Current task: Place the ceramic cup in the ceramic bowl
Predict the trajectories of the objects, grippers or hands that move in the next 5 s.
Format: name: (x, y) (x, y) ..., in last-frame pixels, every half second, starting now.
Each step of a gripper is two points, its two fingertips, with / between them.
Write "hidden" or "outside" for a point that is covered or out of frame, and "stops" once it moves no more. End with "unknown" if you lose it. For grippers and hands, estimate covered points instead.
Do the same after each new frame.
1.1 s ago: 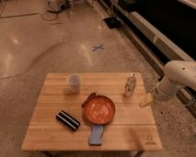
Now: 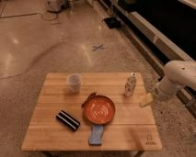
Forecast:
robot's right gripper: (159, 104)/(139, 106) (159, 104)/(139, 106) (159, 104)/(139, 106) (159, 103)/(139, 106) (145, 96)/(125, 100) (124, 94)/(104, 101) (107, 89)/(89, 96) (100, 80)/(82, 86) (94, 75)/(76, 80) (89, 73)/(72, 78) (90, 78)/(73, 82)

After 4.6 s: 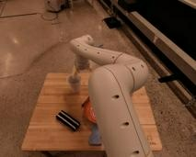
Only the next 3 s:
translucent white cup: (74, 83) (74, 83) (74, 85) (79, 85) (86, 88) (94, 95) (102, 102)
robot's right gripper: (89, 73)/(72, 78) (89, 79)/(74, 83) (82, 84)/(76, 86) (82, 83)/(81, 83) (96, 85)/(95, 86) (109, 95)/(107, 96) (112, 98)/(102, 104)

